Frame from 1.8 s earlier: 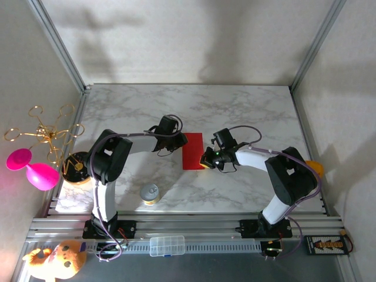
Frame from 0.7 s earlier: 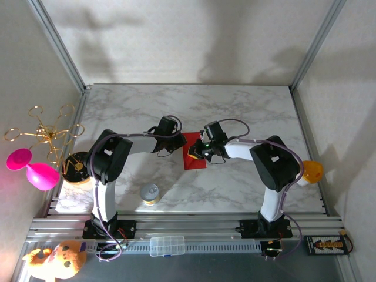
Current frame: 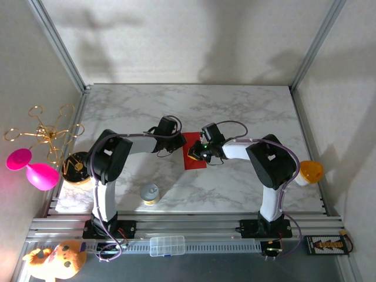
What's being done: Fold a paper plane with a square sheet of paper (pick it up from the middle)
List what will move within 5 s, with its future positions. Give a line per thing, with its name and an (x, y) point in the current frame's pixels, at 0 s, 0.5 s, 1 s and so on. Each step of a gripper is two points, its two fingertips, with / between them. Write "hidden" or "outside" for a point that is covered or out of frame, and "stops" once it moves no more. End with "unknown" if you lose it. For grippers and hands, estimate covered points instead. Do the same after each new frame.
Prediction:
robot's left gripper: (184, 143)/(185, 142) (184, 143)/(185, 142) (184, 143)/(185, 142) (184, 143)/(185, 142) (184, 143)/(185, 143) (184, 143)/(185, 143) (184, 143)/(185, 143) (182, 143)/(184, 141) (173, 135)/(175, 134) (180, 143)/(182, 142) (186, 150)/(187, 149)

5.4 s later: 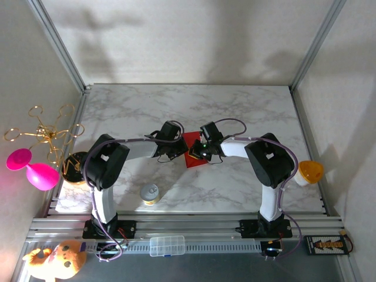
robot's left gripper: (187, 150)/(187, 150) (186, 151)/(186, 151) (186, 151)/(186, 150) (187, 149)/(187, 149) (191, 151)/(192, 151) (192, 160)/(192, 160) stops

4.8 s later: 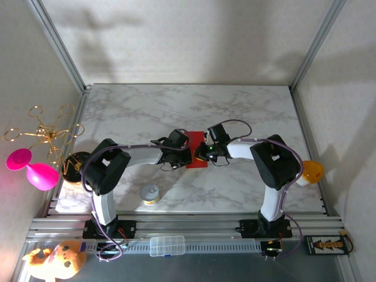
robot's right gripper: (195, 157)/(195, 157) (195, 157)/(195, 157) (195, 157)/(195, 157) (195, 157)/(195, 157) (195, 156)/(195, 156) (194, 155)/(195, 155) (191, 158)/(191, 159) (191, 158)/(192, 158) (197, 152)/(197, 152) (205, 145)/(205, 145) (194, 153)/(194, 153)

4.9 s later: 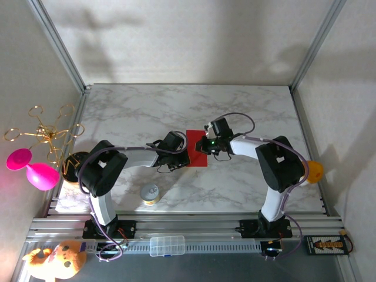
robot's left gripper: (188, 163)/(188, 163) (188, 163)/(188, 163) (188, 164)/(188, 164) (188, 163)/(188, 163) (188, 163)/(188, 163) (192, 158)/(192, 158) (189, 162)/(189, 162) (183, 164)/(183, 164) (187, 150)/(187, 150) (188, 148)/(188, 148) (186, 149)/(186, 149)
robot's right gripper: (196, 149)/(196, 149) (194, 156)/(194, 156) (205, 149)/(206, 149) (203, 145)/(203, 145) (196, 152)/(196, 152) (196, 152)/(196, 153) (196, 153)/(196, 153) (195, 153)/(195, 153) (194, 145)/(197, 147) (199, 148)/(203, 151) (199, 148)/(204, 152)

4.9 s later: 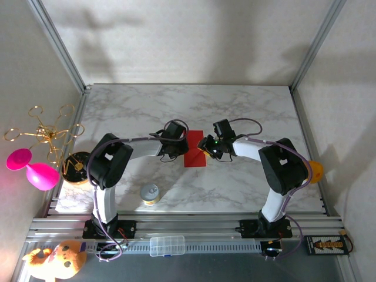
red folded paper: (194, 149) (194, 149) (194, 148) (194, 148) (194, 147) (193, 128) (189, 121) (189, 119) (183, 120) (164, 117) (158, 128)
robot's left gripper: (186, 150)/(186, 150) (186, 149)/(186, 149) (186, 149)/(186, 149) (186, 149)/(186, 149) (185, 149)/(185, 149) (172, 130)/(180, 123) (182, 133)/(188, 125) (186, 129)/(188, 126) (185, 129)/(185, 128) (164, 128)/(164, 128) (158, 137)/(159, 138)
robot's right gripper: (199, 148)/(204, 152) (199, 150)/(203, 153) (197, 150)/(200, 153) (194, 150)/(197, 152) (195, 151)/(195, 151) (196, 129)/(196, 130) (191, 123)/(191, 123) (192, 124)/(192, 124) (199, 121)/(202, 125) (216, 115)/(230, 123) (223, 119)/(238, 127)

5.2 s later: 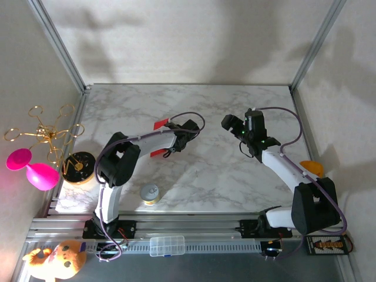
red folded paper: (160, 138) (160, 139) (160, 139) (163, 140) (178, 144) (192, 147) stops
robot's left gripper: (163, 142)/(167, 143) (163, 136)/(173, 134) (130, 131)/(143, 121) (121, 136)/(135, 122) (133, 137)/(147, 125) (158, 152)/(172, 141) (173, 160)/(184, 151) (179, 164)/(185, 159) (181, 165)/(185, 162) (181, 165)/(186, 162) (184, 161)/(189, 158)
robot's right gripper: (226, 120)/(240, 130) (219, 126)/(231, 134) (171, 139)/(180, 142) (155, 143)/(164, 144) (181, 152)/(190, 153) (190, 141)/(198, 143) (192, 148)/(200, 151) (194, 150)/(201, 153) stops

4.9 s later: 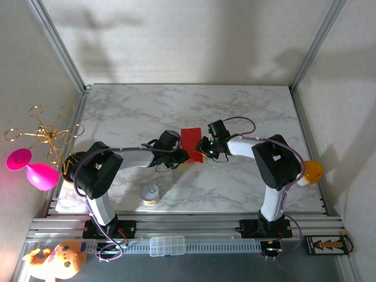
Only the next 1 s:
robot's left gripper: (184, 162)/(188, 159) (183, 155)/(189, 151) (183, 152)/(189, 147)

